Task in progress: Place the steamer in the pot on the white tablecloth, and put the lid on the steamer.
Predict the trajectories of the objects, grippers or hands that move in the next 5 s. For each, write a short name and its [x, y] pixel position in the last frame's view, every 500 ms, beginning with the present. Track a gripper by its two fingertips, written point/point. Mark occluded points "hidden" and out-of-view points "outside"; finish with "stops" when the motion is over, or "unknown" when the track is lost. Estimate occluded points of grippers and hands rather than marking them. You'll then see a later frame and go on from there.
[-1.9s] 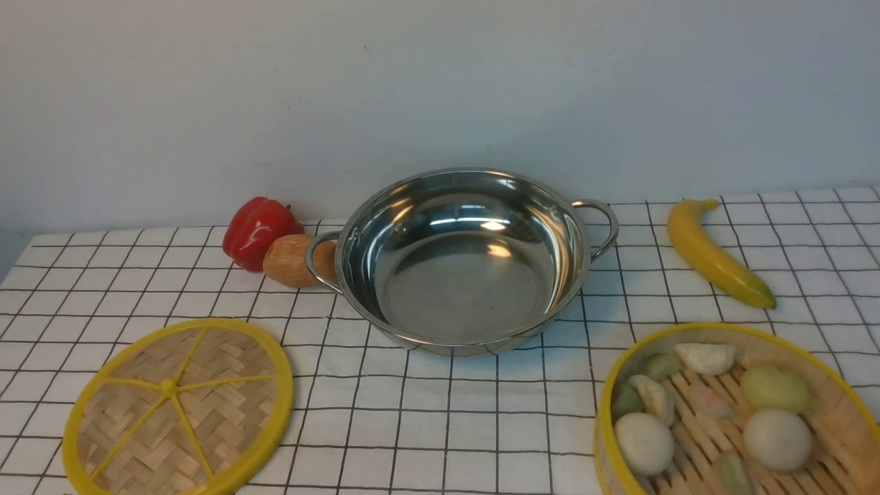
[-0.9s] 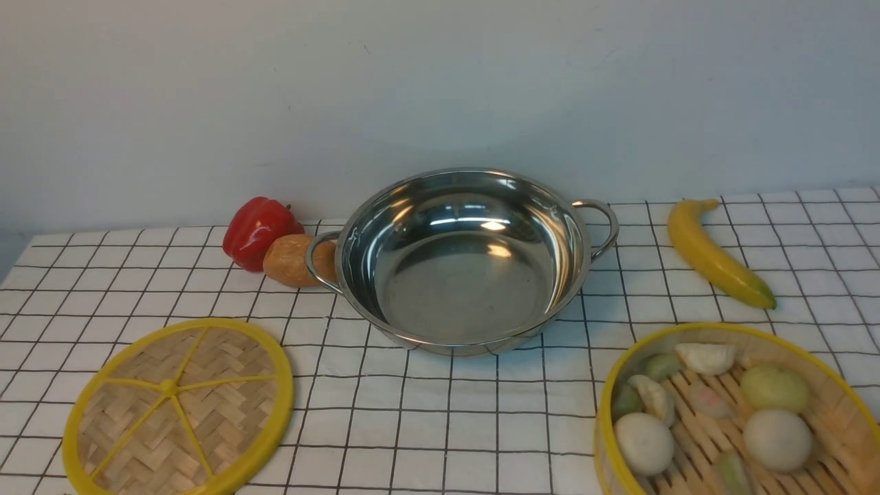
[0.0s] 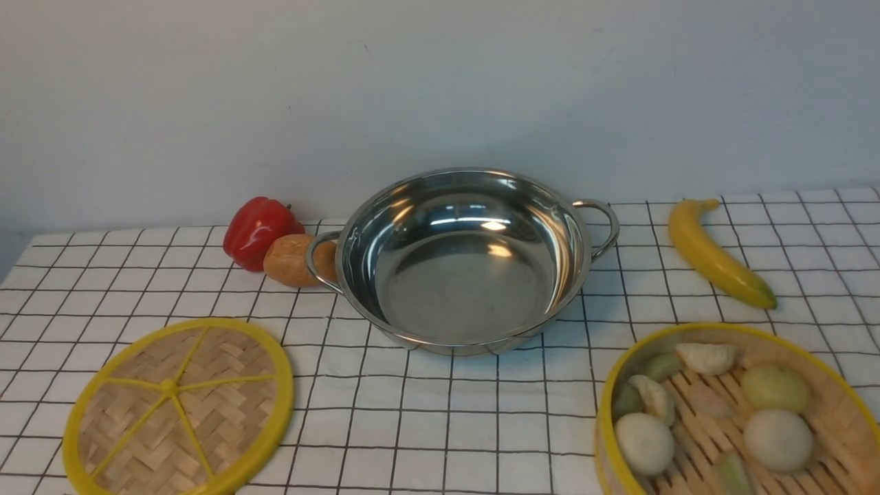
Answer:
bamboo steamer with food: [745, 435] [745, 435] [745, 435] [745, 435] [745, 435] [743, 433] [709, 402] [669, 325] [610, 261] [512, 249] [470, 248]
robot's right gripper: outside [848, 432]/[870, 410] [749, 493]/[763, 465] outside/[690, 485] outside outside outside/[670, 490] [634, 351]/[642, 340] [586, 296]/[594, 285] [456, 268]/[460, 256] [460, 269]/[463, 254]

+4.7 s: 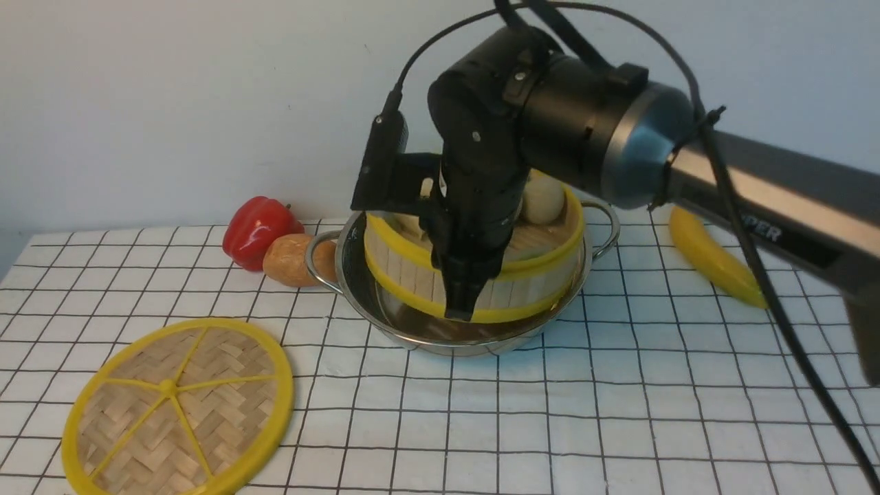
bamboo steamer with food: [473, 245] [468, 249] [463, 254] stops
robot's right gripper: [454, 273]/[458, 259] [451, 260]/[454, 245] [453, 285]/[455, 271] [458, 304]/[460, 291] [460, 317]/[465, 277] [452, 252]/[464, 208] [456, 68]/[459, 64] outside [603, 58]/[605, 57] outside outside

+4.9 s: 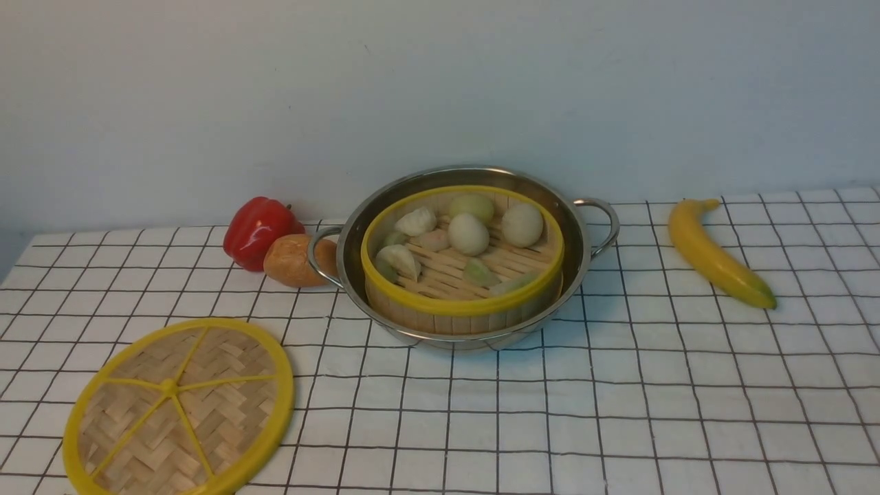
robot's left gripper: outside outside outside outside outside outside outside outside/[10, 437] [36, 426]/[69, 418] [7, 397]/[44, 403] [119, 382]/[146, 387]

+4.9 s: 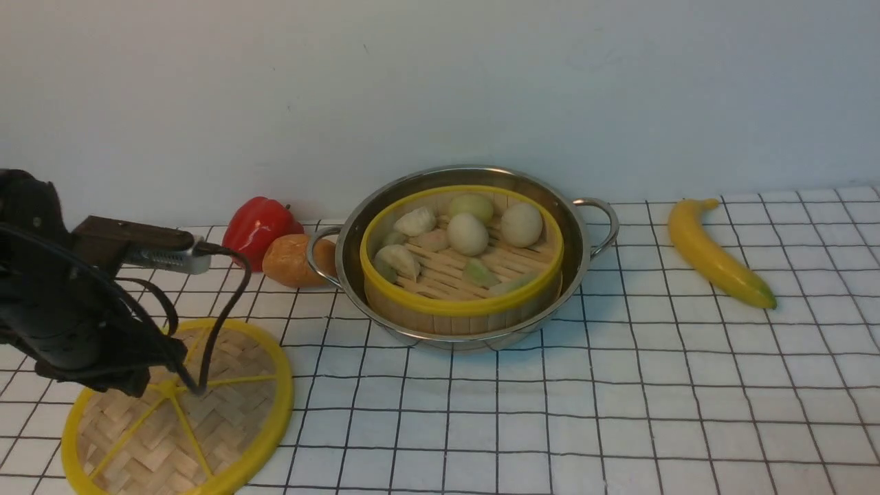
yellow-rimmed woven lid: [177, 410] [177, 410] [177, 410] [172, 404] [162, 392] [163, 391] [177, 346] [243, 253] [364, 185] [439, 195] [449, 197]
robot's left gripper: [101, 377]/[130, 382] [156, 388]/[181, 392] [161, 374]/[185, 380] [166, 388]/[187, 392] [155, 363]/[167, 365] [154, 355]/[166, 357] [169, 348]/[181, 349] [189, 216]/[200, 220] [362, 142]/[367, 151] [432, 170]/[434, 181] [442, 173]/[443, 184]

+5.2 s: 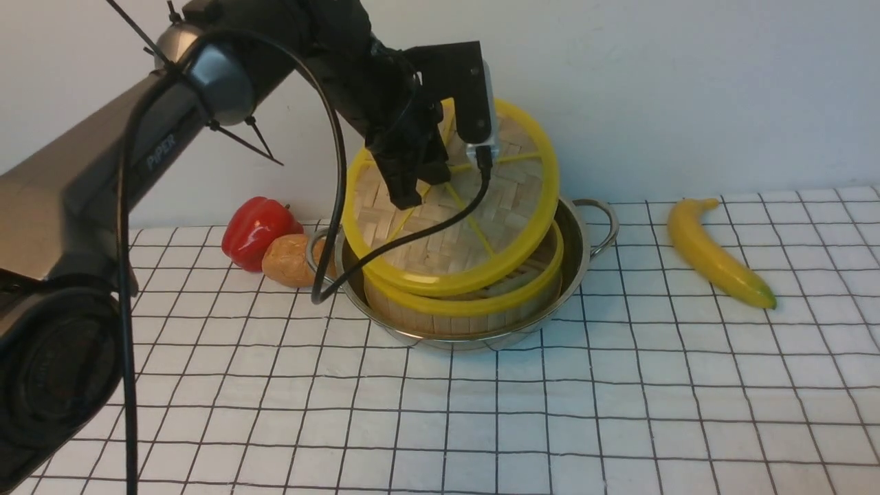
yellow-rimmed woven lid: [450, 197] [451, 210] [458, 212] [460, 227] [465, 232] [467, 237] stops
robot's left gripper: [443, 166]/[444, 177] [443, 181]/[444, 192] [453, 179]/[453, 190] [459, 196]/[458, 206] [467, 192]/[466, 203] [471, 196]/[469, 206] [476, 194]/[474, 205] [468, 198]/[470, 208] [464, 193]/[468, 211] [487, 182]/[492, 206] outside/[505, 20]

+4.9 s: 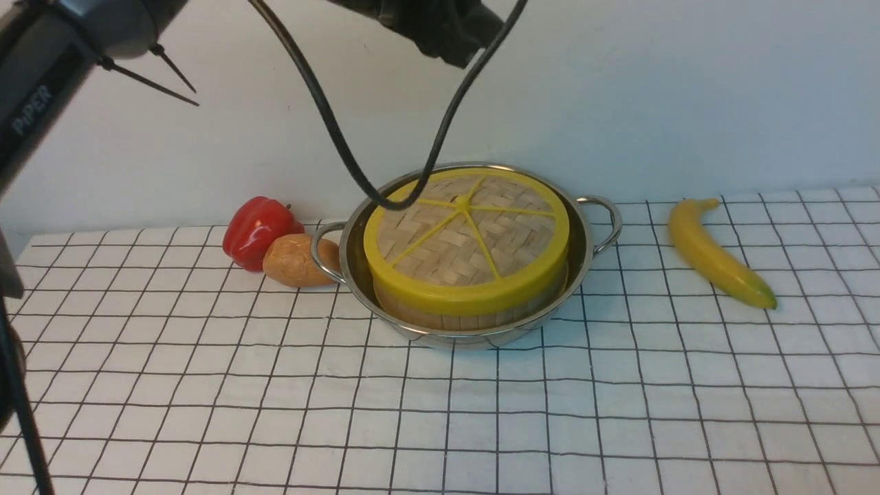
robot's left gripper: [476, 24]/[494, 47] outside/[516, 3] outside [231, 67]/[272, 90] [115, 401]/[159, 418] [61, 464]/[108, 472] [40, 464]/[90, 475] [14, 473]/[65, 478] outside stops

